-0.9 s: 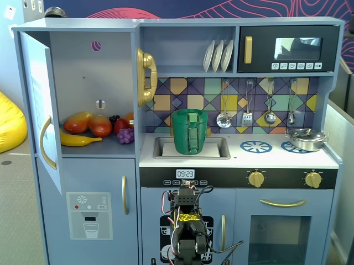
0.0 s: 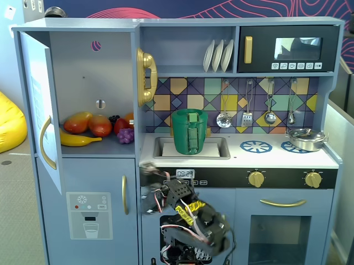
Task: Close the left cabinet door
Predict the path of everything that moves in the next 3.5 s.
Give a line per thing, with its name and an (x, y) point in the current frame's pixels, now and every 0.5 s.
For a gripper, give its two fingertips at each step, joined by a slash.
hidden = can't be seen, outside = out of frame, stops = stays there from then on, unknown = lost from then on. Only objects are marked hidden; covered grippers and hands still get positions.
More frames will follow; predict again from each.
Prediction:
blue cabinet door with gold handle: (42, 108) (42, 108) (42, 108) (45, 106) (67, 102) (77, 94) stops
black robot gripper: (143, 195)/(143, 209) (63, 212)/(63, 221) (21, 203)/(20, 213) (13, 191)/(12, 200) (54, 157)/(51, 166) (97, 140)/(91, 146) (152, 166)/(150, 174) (188, 187)/(188, 197)

